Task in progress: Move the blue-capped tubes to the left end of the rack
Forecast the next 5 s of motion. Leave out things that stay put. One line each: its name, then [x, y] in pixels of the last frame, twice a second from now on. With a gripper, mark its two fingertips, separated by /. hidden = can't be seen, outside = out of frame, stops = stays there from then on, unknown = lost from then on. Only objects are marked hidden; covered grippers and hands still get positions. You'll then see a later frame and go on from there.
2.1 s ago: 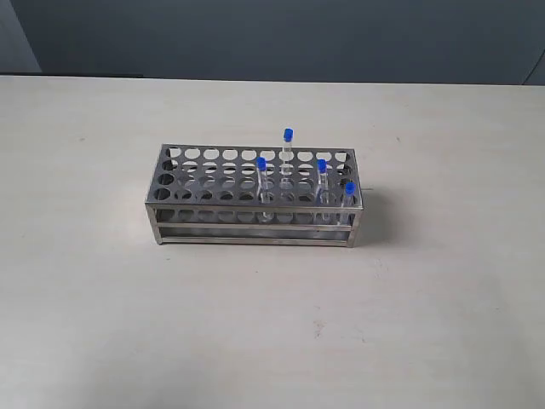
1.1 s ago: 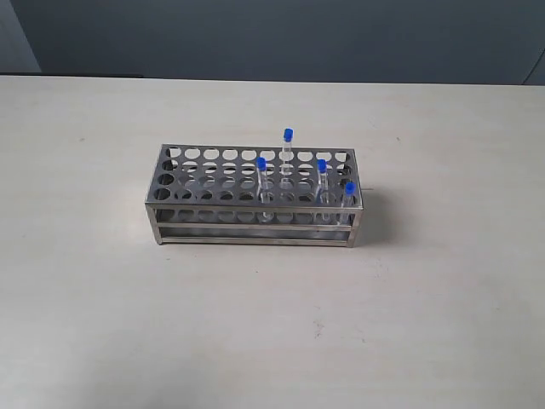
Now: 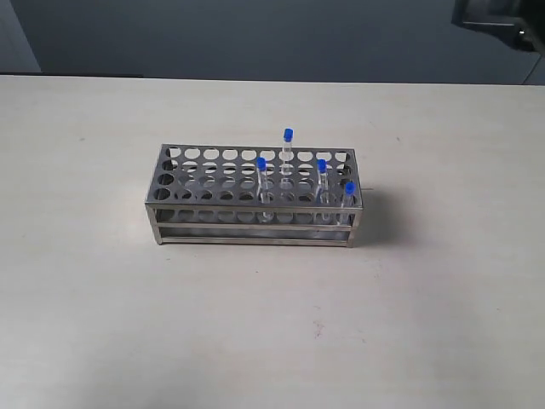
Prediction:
blue-capped clear tube: [346, 205] [346, 205] [346, 205] [346, 205] [345, 206] [327, 191] [281, 153] [235, 115] [204, 123] [177, 144] [167, 158]
robot's right gripper: [459, 0]/[459, 0] [543, 88]/[543, 88] [346, 159]/[347, 159] [328, 184]/[347, 174] [329, 197]/[344, 188] [334, 197]/[343, 191] [338, 150]/[349, 144] [237, 76]/[247, 69] [150, 116]/[158, 108] [154, 132]/[161, 124] [150, 152]/[158, 145]

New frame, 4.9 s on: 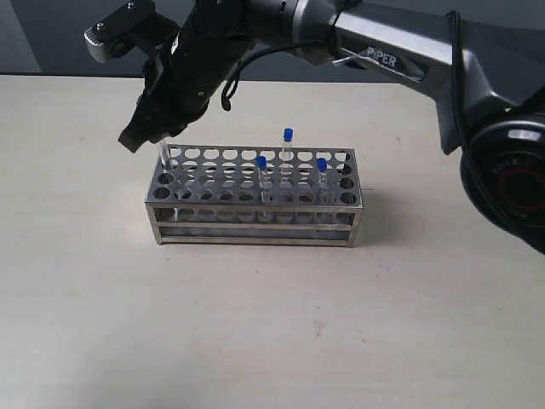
blue-capped clear tube: [165, 152] [171, 171] stops
blue-capped clear tube: [264, 189] [264, 189] [264, 189] [264, 189] [264, 189] [264, 189] [264, 189] [263, 184] [257, 158] [233, 127] [189, 107]
robot's right gripper: [146, 141]/[154, 133] [152, 158]/[160, 151] [143, 164]/[169, 147] [175, 148]/[202, 131] [201, 122]/[229, 106] [232, 159]/[257, 142] [238, 172]/[262, 157] [249, 187]/[258, 180] [244, 149]/[255, 143] [214, 111]/[224, 105] [180, 95]/[190, 88]

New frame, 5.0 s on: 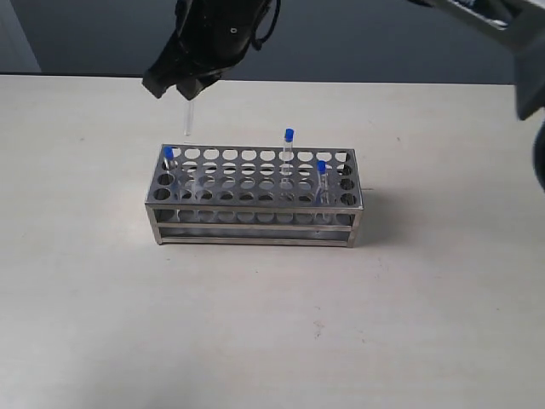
blue-capped clear tube: [189, 107] [182, 133] [176, 152] stops
robot's right gripper: [180, 95]/[190, 88] [169, 120]/[178, 113] [167, 147]/[176, 141] [160, 144]/[169, 138] [142, 156]/[171, 142] [173, 119]/[201, 104] [217, 106]/[243, 90] [268, 145]/[294, 133] [281, 161]/[301, 151] [289, 159]/[292, 157] [281, 160]/[284, 159]

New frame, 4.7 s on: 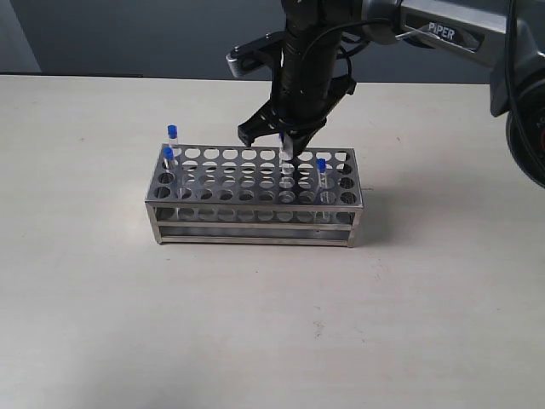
blue-capped clear tube: [286, 158] [285, 154] [284, 149] [272, 136] [244, 111] [183, 128] [160, 153] [163, 161] [165, 169] [166, 175] [167, 180]
robot's right gripper: [287, 158]/[291, 157] [271, 164]/[288, 155] [266, 150]/[275, 145] [267, 121]/[277, 117] [228, 90]/[238, 85] [154, 127]/[165, 121] [142, 132]/[153, 127] [136, 121]/[147, 116] [149, 153]/[159, 148] [143, 161]/[156, 154] [143, 155]/[152, 151]

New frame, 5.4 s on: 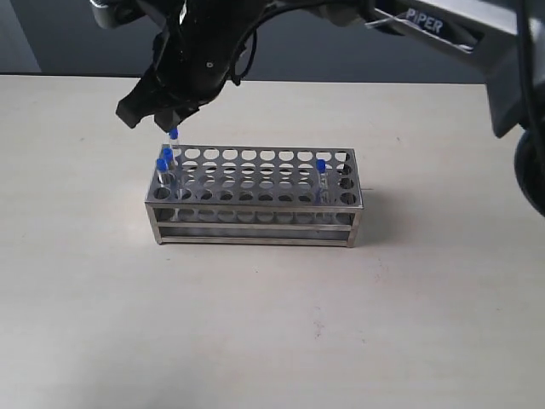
blue-capped clear tube: [324, 191] [324, 191] [324, 191] [324, 191] [324, 183] [308, 142] [213, 143] [159, 168] [163, 189] [165, 199] [165, 199]
robot's right gripper: [156, 128]/[164, 123] [266, 113]/[274, 108] [292, 158]/[305, 150] [314, 191]/[340, 172] [316, 183]/[324, 177] [310, 134]/[320, 127] [176, 116]/[188, 109] [143, 151]/[153, 144] [150, 182]/[160, 175] [150, 201]/[160, 194] [140, 220]/[169, 200]

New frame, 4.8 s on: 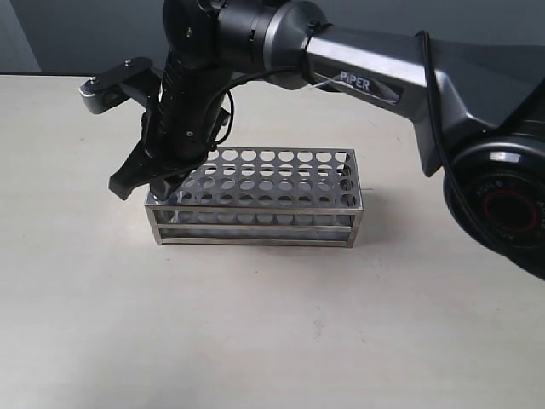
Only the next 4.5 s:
robot's right gripper: [149, 200]/[159, 193] [139, 223]/[174, 201] [162, 95]/[202, 68] outside outside outside outside outside outside outside

